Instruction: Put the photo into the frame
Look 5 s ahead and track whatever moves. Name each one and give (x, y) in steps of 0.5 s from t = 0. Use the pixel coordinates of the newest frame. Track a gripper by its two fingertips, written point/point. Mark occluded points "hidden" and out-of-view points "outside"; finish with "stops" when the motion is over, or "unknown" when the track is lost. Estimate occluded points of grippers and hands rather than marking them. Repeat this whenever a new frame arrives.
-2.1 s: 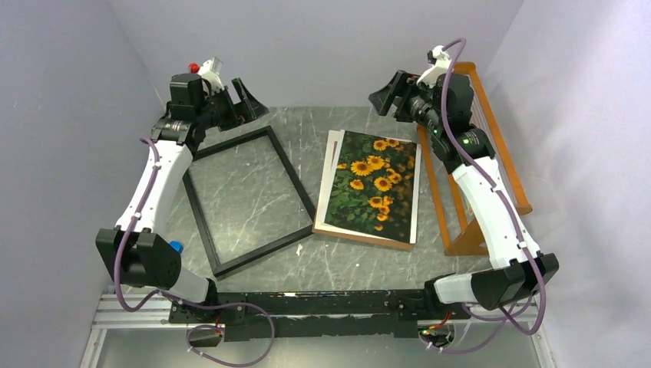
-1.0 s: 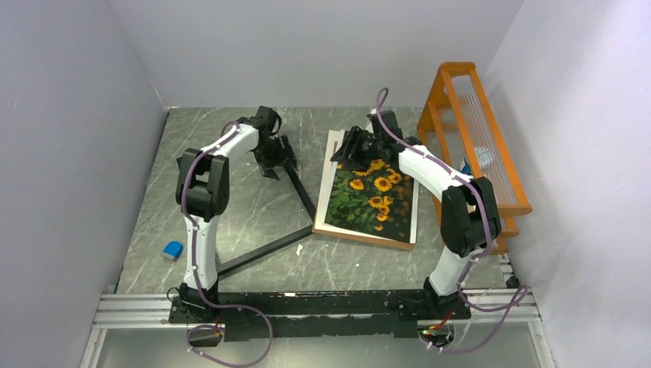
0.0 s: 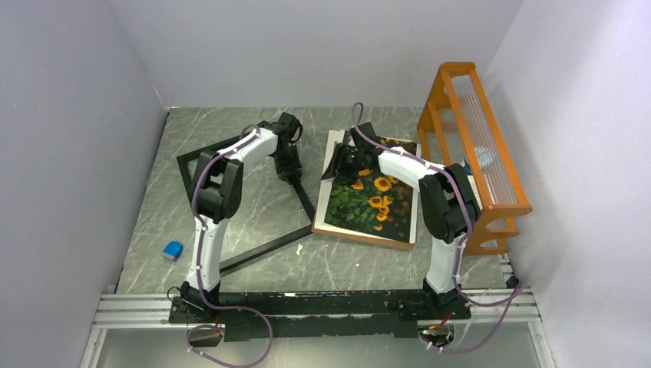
black picture frame: (245, 195) (241, 181) stops
robot's left gripper: (291, 182)/(298, 181) (287, 176)/(294, 176) (282, 173)/(294, 173) (281, 164)/(301, 162) (307, 186)/(322, 181) (316, 193)/(332, 189) (313, 194)/(331, 190) (312, 169)/(327, 164) (310, 141)/(323, 135) (320, 126)/(332, 120) (321, 127)/(332, 121)
robot's right gripper: (323, 178)/(332, 183) (320, 184)/(330, 188) (315, 190)/(326, 193) (322, 200)/(334, 202) (346, 201)/(360, 202) (386, 211)/(408, 219) (392, 207)/(417, 218) (390, 186)/(414, 196) (384, 173)/(406, 184) (389, 186)/(412, 196) (398, 172)/(421, 183)

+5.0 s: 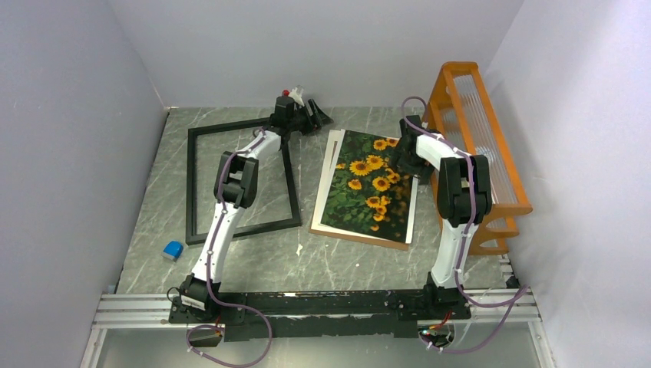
sunflower photo: (370, 185) (370, 185) (370, 185) (370, 185) (370, 185) (370, 185) (370, 185) (370, 185) (370, 185) (367, 192) (363, 204)
white mat board: (366, 185) (366, 185) (366, 185) (366, 185) (366, 185) (366, 185) (366, 185) (366, 185) (366, 185) (364, 190) (361, 201)
robot's left gripper: (321, 127)/(333, 122) (321, 129)/(333, 123) (321, 129)/(332, 124) (327, 126)/(338, 121) (336, 126)/(346, 124) (338, 135)/(349, 135) (327, 150)/(339, 150) (314, 161)/(329, 160) (307, 169)/(323, 167) (299, 170)/(315, 166) (303, 173)/(318, 169)
robot's right gripper: (398, 171)/(421, 183) (393, 168)/(417, 178) (380, 169)/(404, 175) (367, 173)/(390, 177) (363, 179)/(386, 183) (363, 180)/(386, 185) (362, 169)/(384, 175) (364, 132)/(383, 138) (364, 122)/(381, 128) (361, 133)/(378, 137) (356, 145)/(374, 146)

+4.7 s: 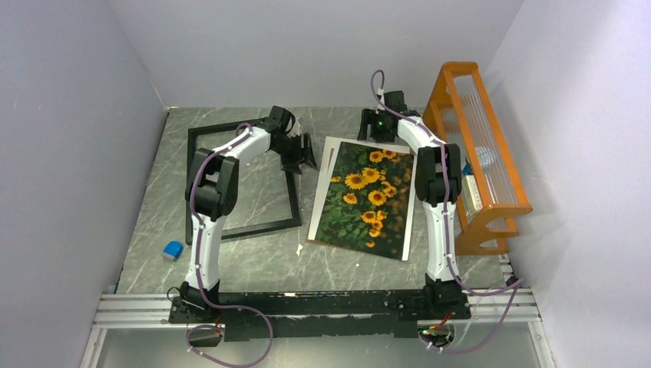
sunflower photo: (364, 198) (362, 210) (360, 221) (359, 226) (359, 226) (359, 226) (359, 226) (363, 214) (357, 184) (348, 163) (347, 165)
white mat board: (362, 195) (360, 206) (359, 217) stops
brown backing board: (362, 197) (361, 207) (360, 217) stops
robot's left gripper: (302, 172)/(317, 168) (307, 171)/(322, 167) (304, 188)/(319, 185) (292, 205)/(310, 203) (292, 242)/(300, 241) (295, 251)/(305, 250) (295, 259)/(302, 257) (302, 254)/(302, 254) (308, 198)/(308, 198) (309, 205)/(312, 203) (288, 218)/(310, 214)
robot's right gripper: (358, 141)/(375, 143) (355, 148)/(374, 150) (360, 158)/(380, 162) (364, 161)/(386, 166) (357, 221)/(382, 223) (351, 229)/(376, 231) (352, 229)/(376, 232) (353, 227)/(378, 230) (347, 207)/(372, 208) (352, 217)/(377, 219) (383, 242)/(409, 250)

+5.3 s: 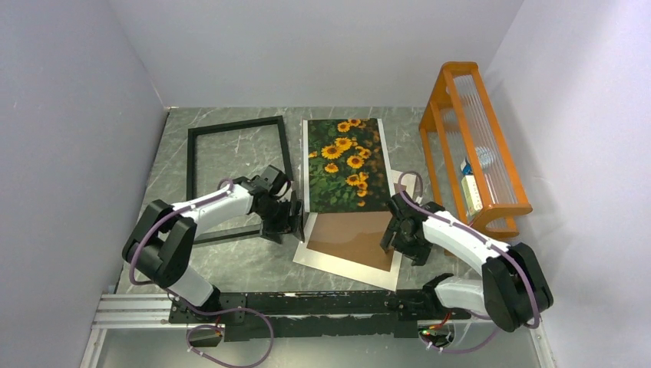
robot's left gripper: (282, 241)/(304, 239) (290, 242)/(307, 242) (293, 243)/(306, 243) (293, 243)/(306, 243) (296, 244)/(304, 244) (296, 241)/(306, 239) (295, 241)/(305, 235) (294, 242)/(306, 235) (289, 251)/(303, 244) (297, 247)/(305, 242) (299, 245)/(313, 234)
robot's right gripper: (388, 250)/(413, 262) (381, 249)/(402, 261) stops

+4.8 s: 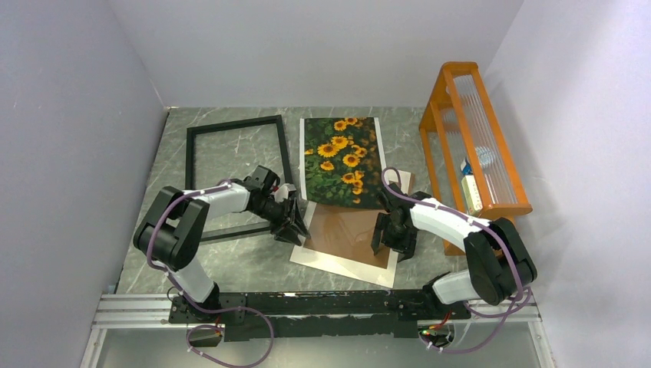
clear plastic sheet: (354, 215) (354, 215) (354, 216) (352, 216) (345, 229) (325, 246) (281, 248) (235, 197) (233, 144) (289, 147) (298, 163)
robot's left gripper: (302, 243)/(310, 236) (299, 243)/(313, 233) (301, 234)/(312, 227) (310, 226)/(312, 225) (306, 220)/(306, 220) (288, 232)/(288, 232) (251, 242)/(251, 242) (220, 195)/(220, 195) (236, 140)/(236, 140) (279, 109)/(279, 109) (275, 152)/(275, 152)
robot's right gripper: (376, 252)/(398, 259) (376, 253)/(398, 259) (376, 253)/(398, 259) (376, 252)/(398, 258) (380, 216)/(403, 223) (370, 190)/(391, 198) (366, 185)/(385, 193) (374, 185)/(394, 194) (359, 168)/(381, 179) (338, 127)/(353, 145) (348, 141)/(364, 160)

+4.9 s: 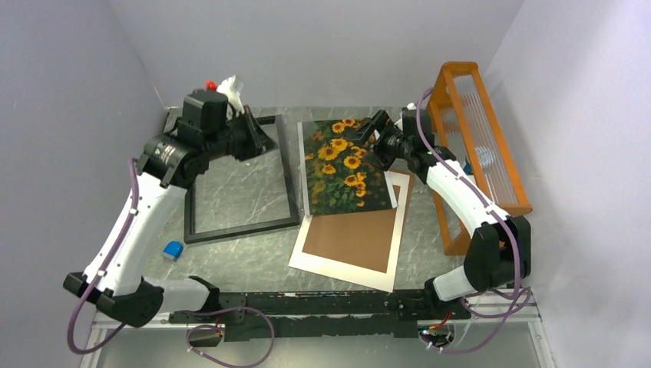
clear plastic sheet: (301, 163) (277, 170) (266, 170) (271, 170) (283, 175) (296, 175) (310, 171) (324, 167) (332, 161) (336, 154) (339, 147)
robot's left gripper: (276, 144)/(276, 144) (247, 170)/(247, 170) (245, 161)/(245, 161) (245, 155)/(245, 155) (244, 154)/(244, 154) (245, 156)/(245, 156) (244, 166)/(245, 157) (207, 184)/(225, 160) (182, 176)/(203, 160) (183, 170)/(200, 160) (197, 159)/(207, 153)
robot's right gripper: (348, 138)/(363, 156) (344, 166)/(360, 183) (324, 180)/(337, 200) (320, 184)/(330, 208) (323, 176)/(325, 200) (336, 161)/(335, 173) (338, 165)/(338, 165) (345, 140)/(345, 140) (353, 109)/(353, 109) (357, 100)/(357, 100) (354, 102)/(354, 102)

